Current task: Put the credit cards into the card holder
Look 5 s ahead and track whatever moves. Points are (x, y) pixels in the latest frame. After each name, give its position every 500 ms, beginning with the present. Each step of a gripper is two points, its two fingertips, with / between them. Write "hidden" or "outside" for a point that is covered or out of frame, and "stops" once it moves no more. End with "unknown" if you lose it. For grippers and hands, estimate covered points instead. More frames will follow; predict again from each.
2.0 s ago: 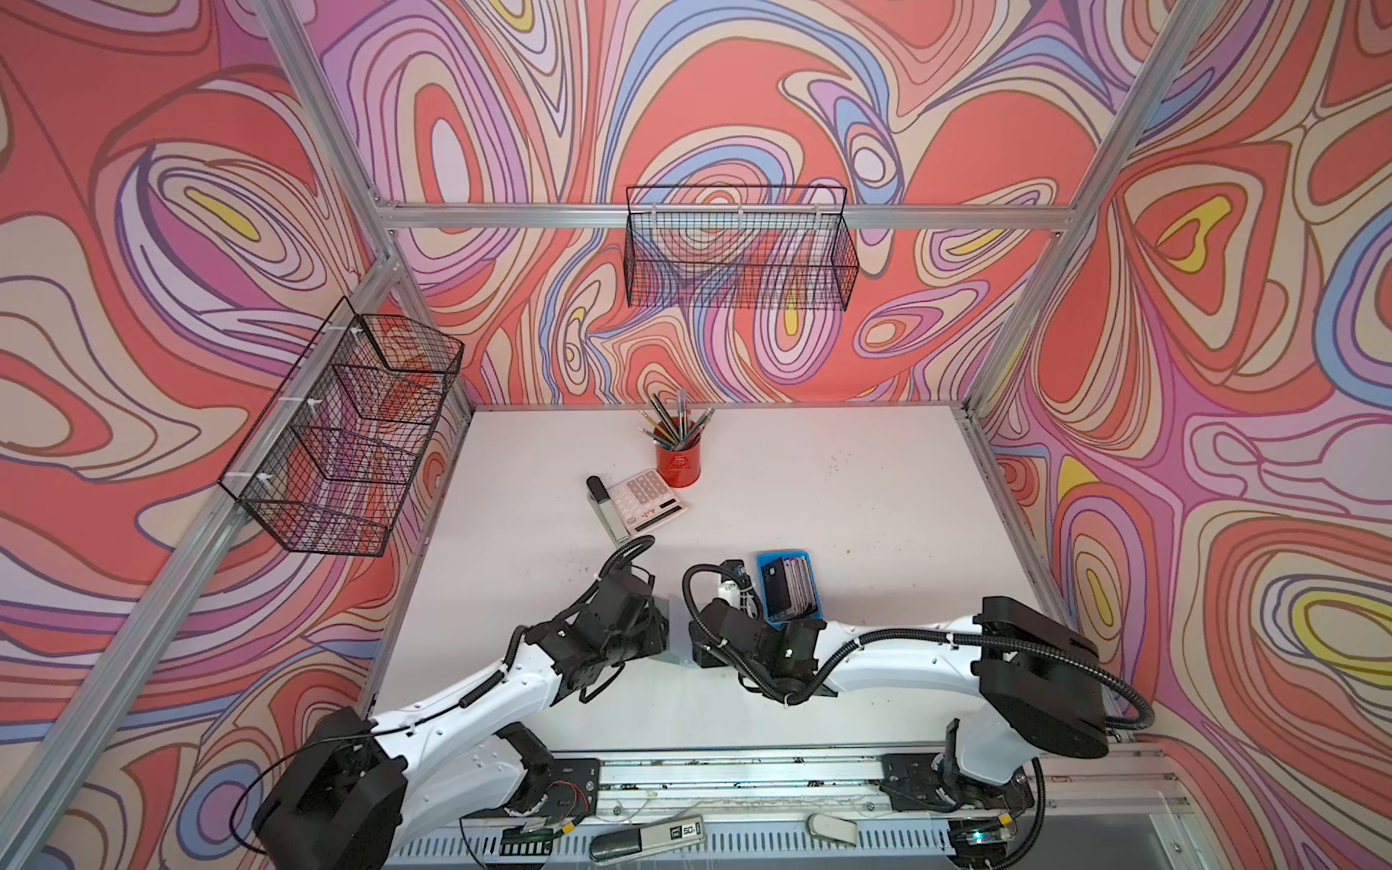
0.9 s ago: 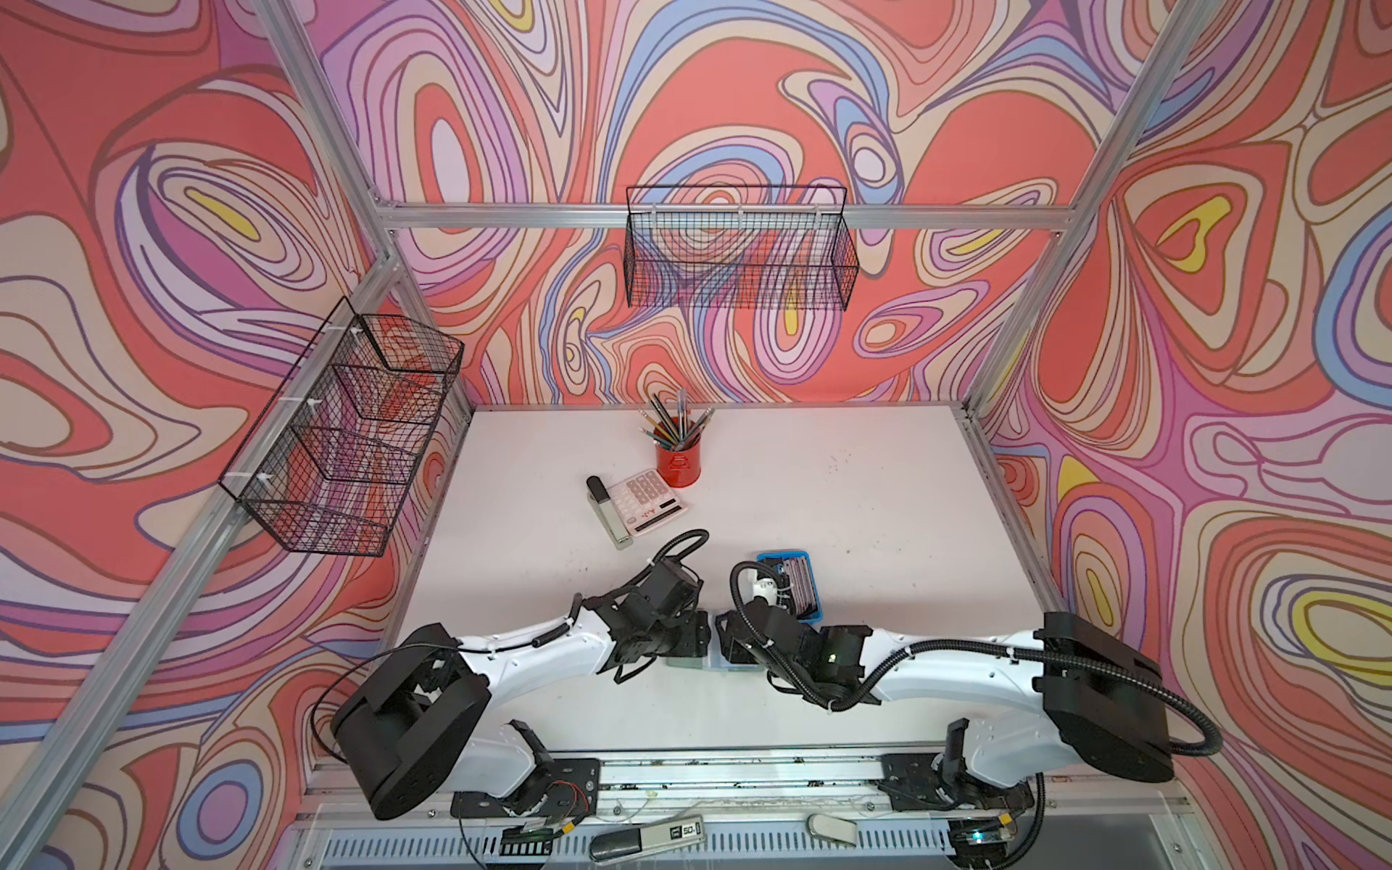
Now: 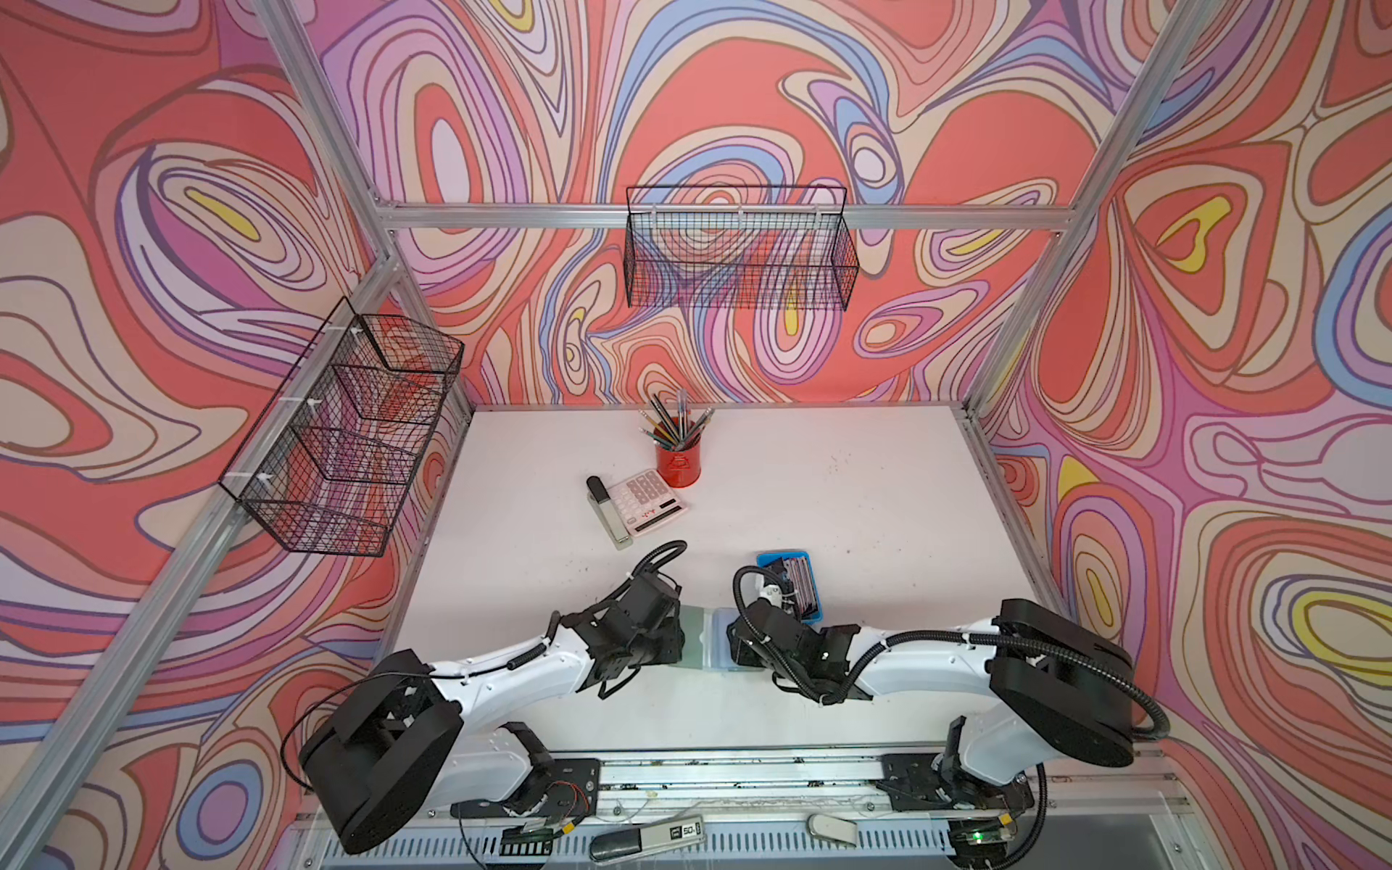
robot's left gripper: (662, 639)/(683, 638) (664, 638)/(685, 636) (664, 640)/(685, 638) (664, 638)/(684, 636) (663, 638)/(682, 635) (652, 632)/(672, 629) (603, 587)/(646, 573) (618, 595)/(664, 585) (638, 562)/(680, 558) (673, 565)/(705, 565) (684, 563)/(710, 562)
robot's right gripper: (729, 629)/(749, 632) (722, 629)/(741, 631) (717, 629)/(735, 631) (706, 628)/(727, 629) (696, 625)/(716, 626) (683, 630)/(704, 631) (667, 631)/(688, 630) (714, 501)/(758, 501) (777, 556)/(823, 550) (773, 573)/(814, 567) (775, 579)/(815, 573)

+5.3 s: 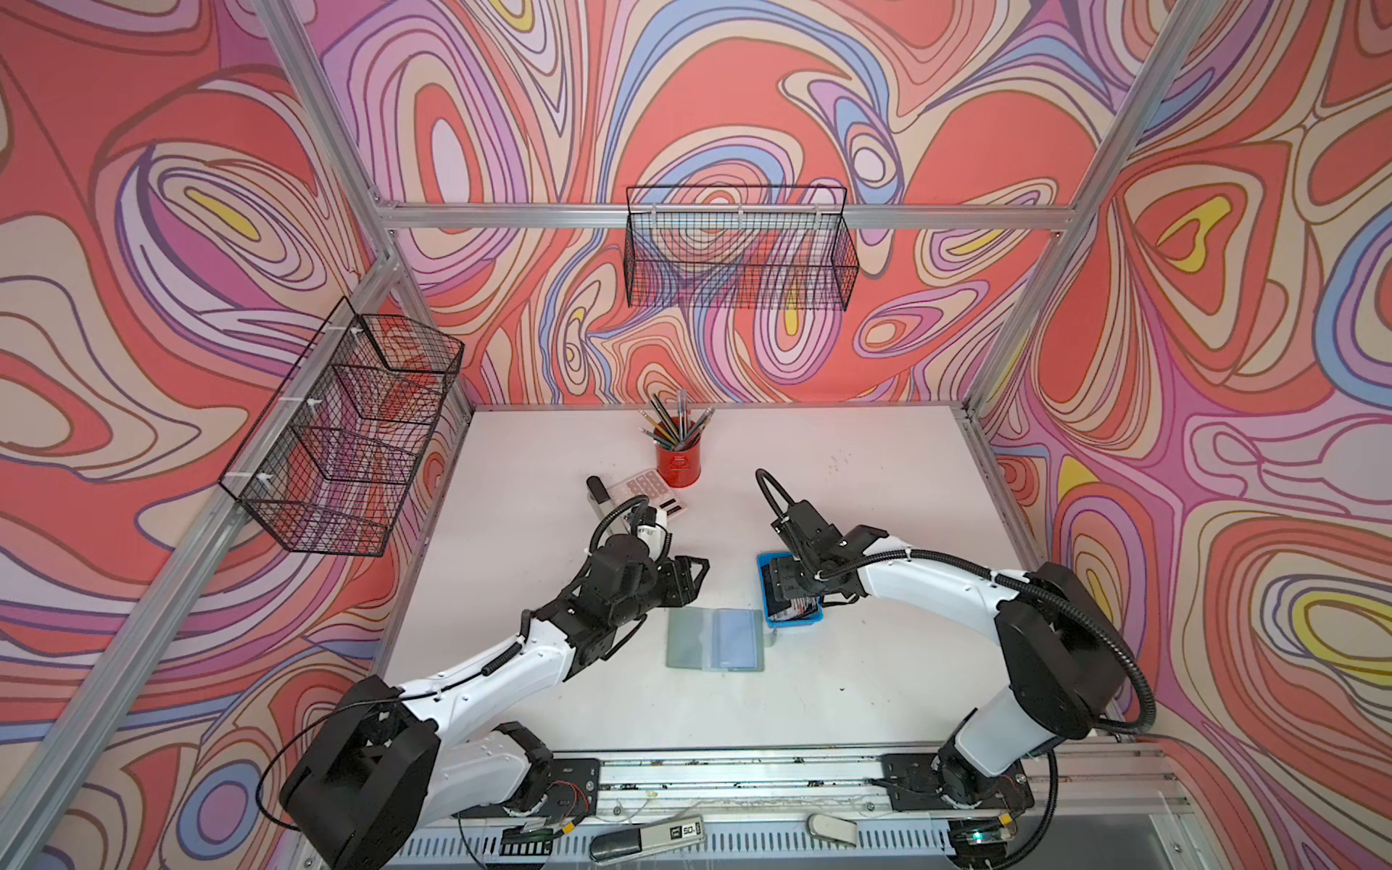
green card holder with clear sleeves: (716, 639) (716, 639) (716, 639) (714, 639) (712, 641) (710, 643) (709, 644) (705, 648) (699, 654) (693, 660) (689, 662)
blue tray of cards: (790, 587) (794, 587) (796, 587) (788, 590) (781, 593) (779, 594) (779, 594) (773, 595) (763, 596) (752, 598) (748, 599)
black credit card: (781, 587) (789, 587) (798, 587) (796, 590) (793, 592) (790, 592) (790, 592) (780, 593) (763, 594) (747, 596) (739, 598)
robot's right gripper: (778, 582)/(816, 576) (785, 581)/(815, 576) (792, 579)/(816, 575) (787, 583)/(807, 580) (780, 582)/(800, 579) (776, 584)/(797, 581) (778, 581)/(797, 579) (773, 583)/(794, 580) (758, 583)/(781, 580) (748, 586)/(771, 584) (749, 583)/(766, 582)

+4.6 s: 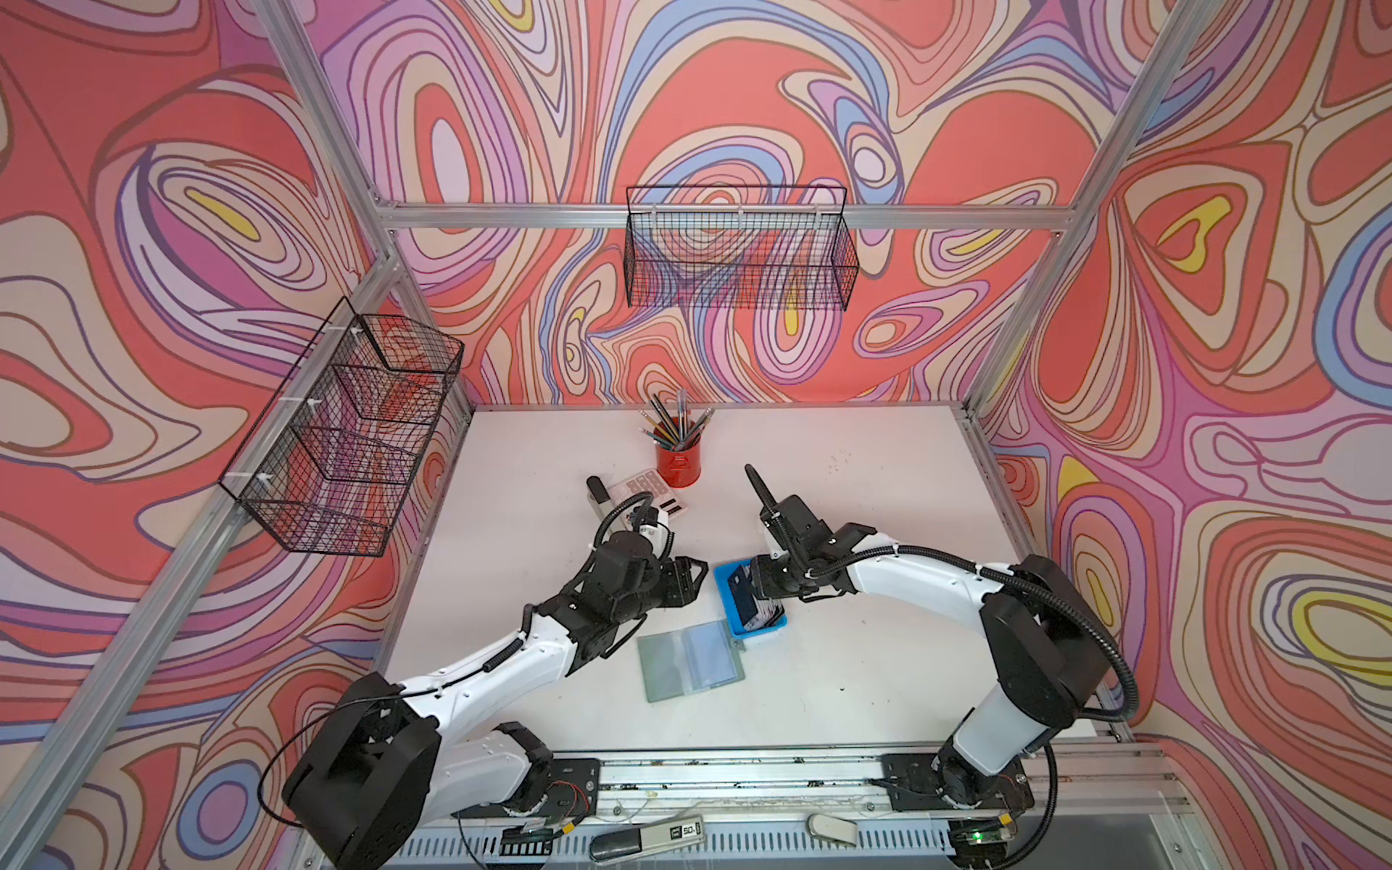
blue tray of cards: (750, 598) (747, 600) (746, 600) (749, 600) (766, 597) (775, 596) (777, 594) stops
black credit card: (744, 596) (738, 599) (735, 600) (739, 600) (759, 597) (769, 596) (772, 594) (776, 593) (779, 592) hidden hidden
robot's left gripper: (685, 568)/(707, 566) (684, 569)/(706, 568) (684, 570)/(706, 568) (701, 601)/(720, 595) (749, 610)/(763, 605) (751, 601)/(764, 598) (750, 596)/(756, 594) (755, 594)/(760, 593) stops
robot's right gripper: (748, 586)/(769, 584) (749, 583)/(764, 582) (747, 579)/(777, 577) (739, 581)/(781, 574) (746, 580)/(784, 573) (762, 574)/(803, 568) (764, 586)/(807, 577) (772, 591)/(807, 583) stops

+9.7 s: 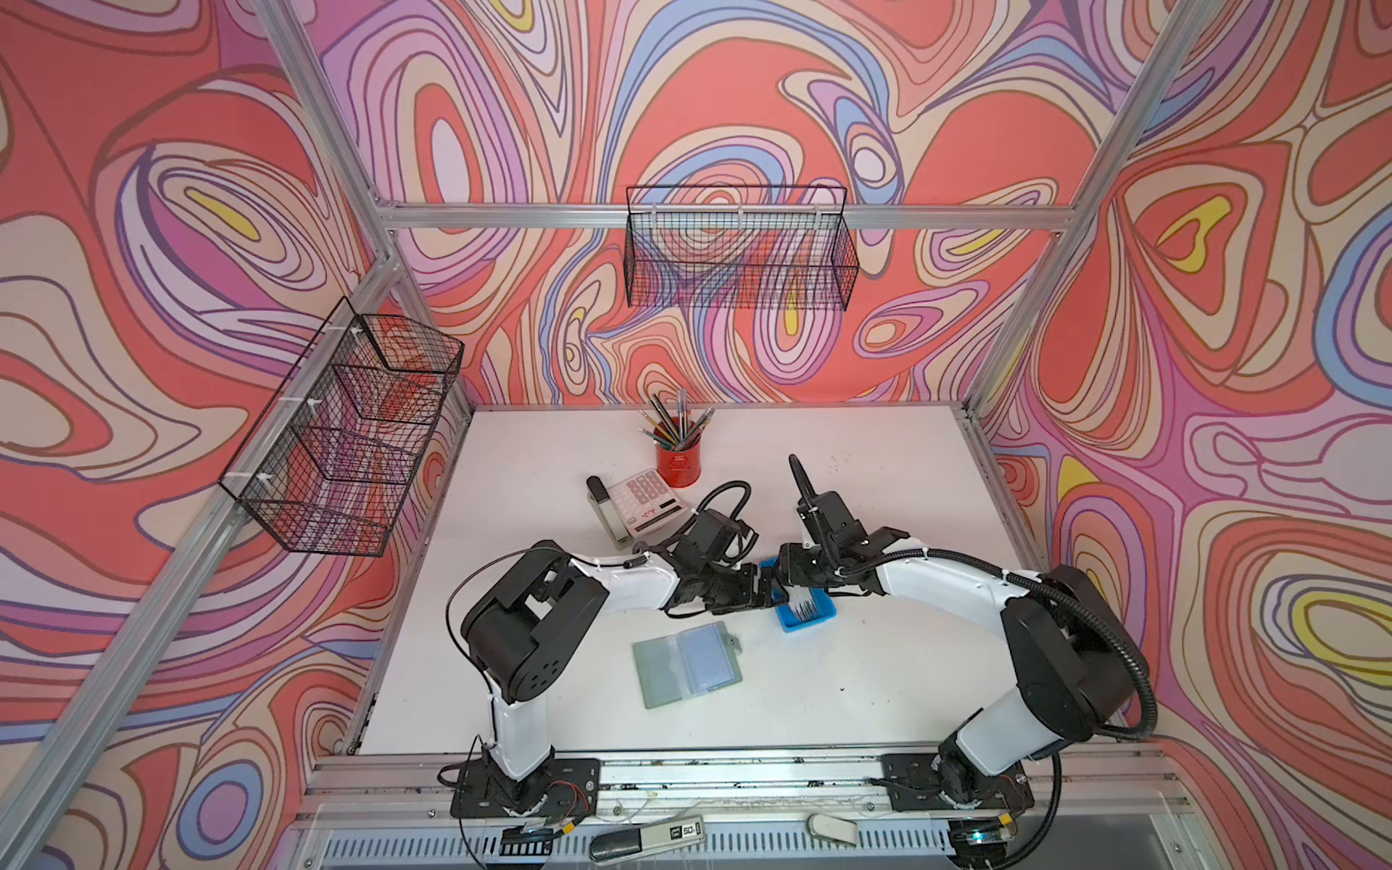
black credit card: (803, 587) (803, 588) (803, 589) (803, 589) (805, 589) (810, 587) (815, 586) (821, 582) (821, 578) (794, 577) (772, 575)
robot's left gripper: (755, 605)/(789, 600) (757, 604)/(791, 600) (737, 579)/(773, 576) (722, 559)/(759, 559) (720, 560)/(757, 559) (720, 560)/(757, 559) (718, 560)/(755, 559) (718, 560)/(755, 559) (717, 563)/(752, 563) (726, 559)/(749, 560) (735, 556)/(749, 556)
robot's right gripper: (773, 570)/(798, 571) (775, 569)/(795, 570) (771, 593)/(795, 594) (773, 590)/(796, 591) (782, 589)/(806, 589) (787, 586)/(812, 586) (794, 583)/(819, 583) (807, 576)/(818, 577) (820, 574)/(820, 574) (804, 551)/(804, 551) (783, 565)/(783, 565)

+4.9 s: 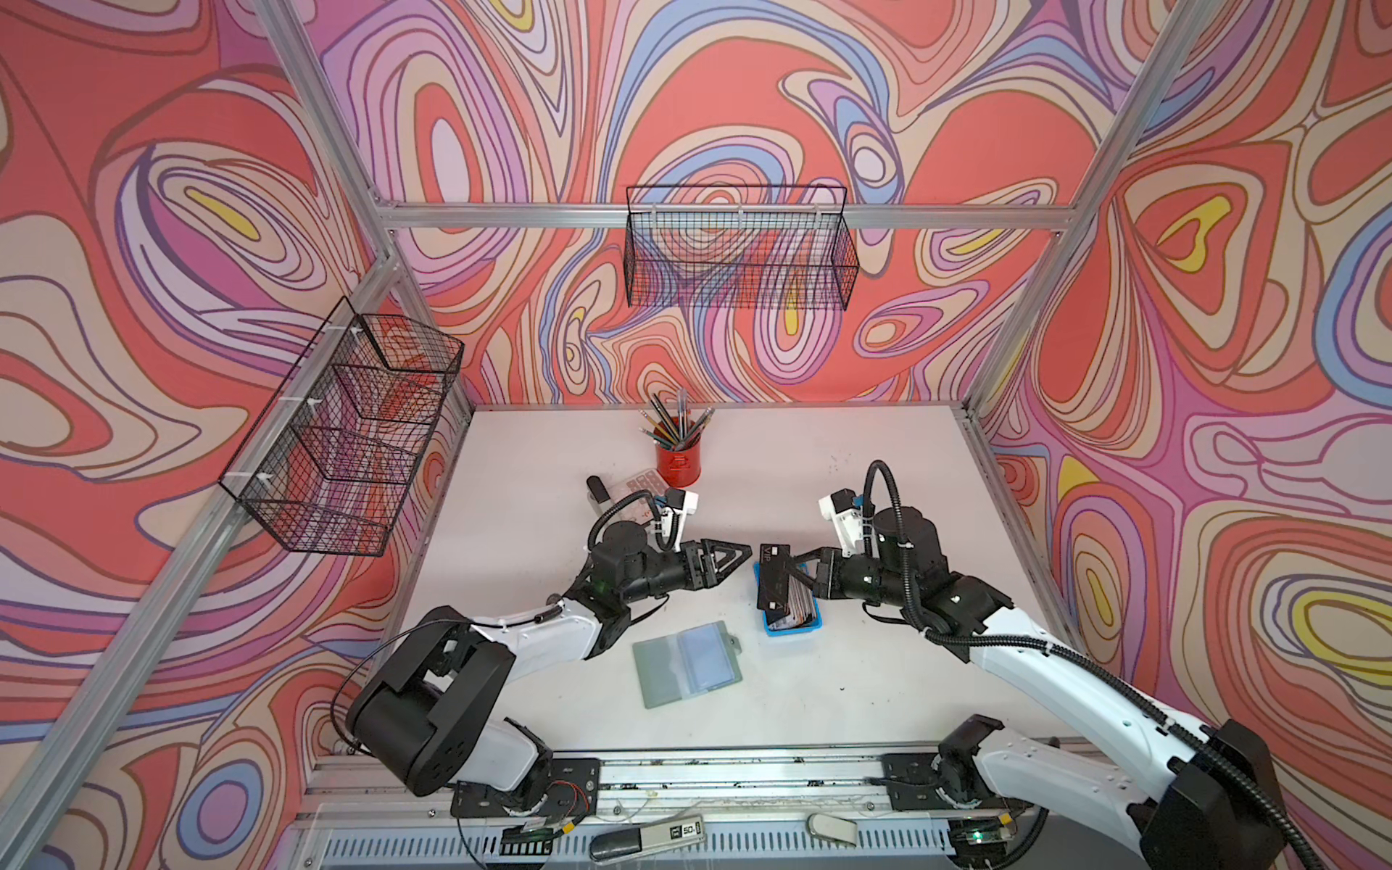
black credit card: (774, 576) (764, 570) (756, 556) (753, 509) (753, 513) (755, 513) (753, 515) (746, 522) (753, 523) (764, 529) (766, 531)
robot's left gripper: (736, 554)/(751, 553) (740, 562)/(750, 562) (751, 557)/(752, 557) (744, 505)/(744, 505) (744, 509)/(744, 509) (746, 509)/(746, 509) (744, 513)/(745, 513) (737, 518)/(737, 518) (738, 517)/(739, 517) (740, 522)/(750, 518) (753, 516)/(757, 514)
robot's right gripper: (785, 564)/(785, 564) (776, 554)/(776, 554) (770, 552)/(771, 552) (794, 560)/(800, 564) (784, 565)/(784, 565) (771, 551)/(770, 552) (755, 544)/(755, 544) (755, 545)/(755, 545) (757, 544)/(757, 544) (779, 564)/(779, 564) (783, 566)/(783, 566)

